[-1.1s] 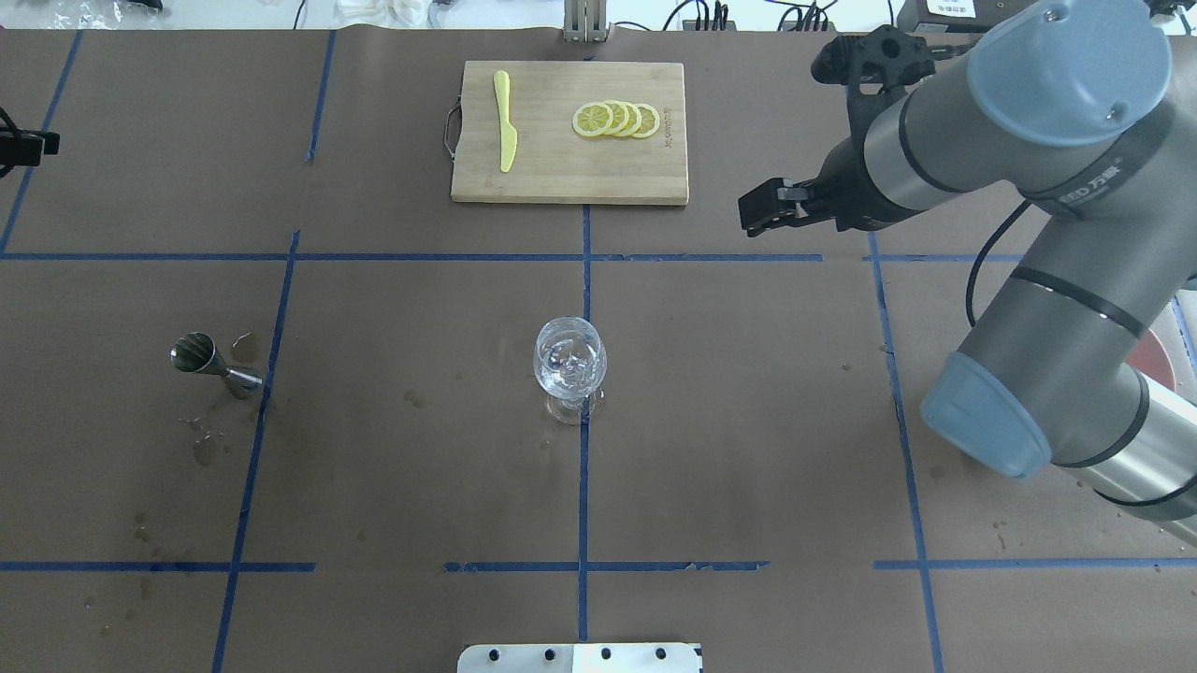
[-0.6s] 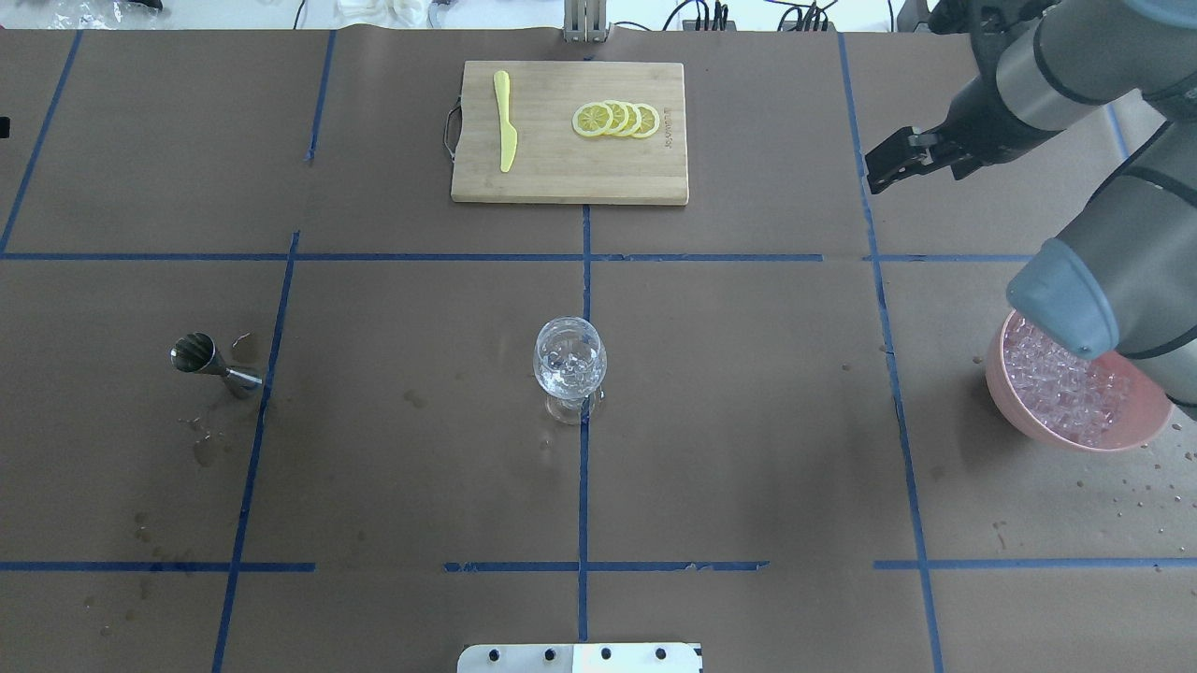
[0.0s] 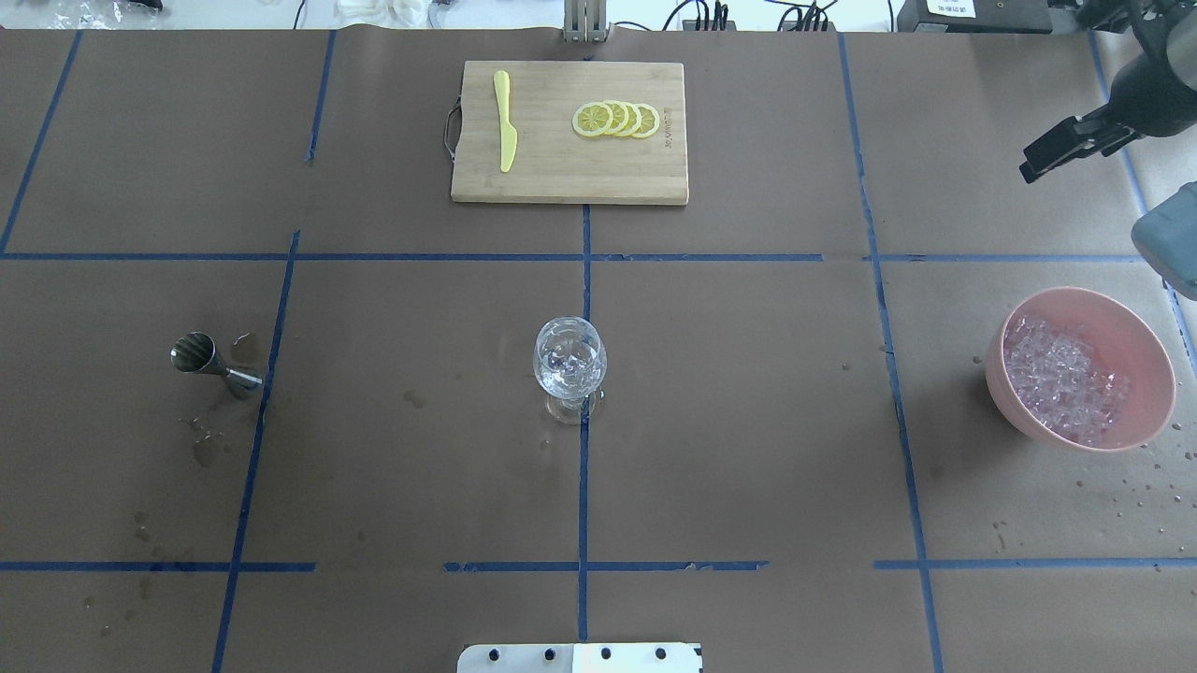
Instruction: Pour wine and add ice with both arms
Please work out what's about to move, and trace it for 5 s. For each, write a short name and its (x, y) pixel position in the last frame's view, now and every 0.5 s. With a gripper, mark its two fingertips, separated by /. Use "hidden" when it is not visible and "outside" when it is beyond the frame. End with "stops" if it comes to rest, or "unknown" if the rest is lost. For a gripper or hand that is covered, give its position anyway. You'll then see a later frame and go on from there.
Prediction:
robot's right gripper: (1025, 175)/(1095, 150) (1127, 192)/(1195, 166) (1182, 201)/outside outside outside outside outside stops

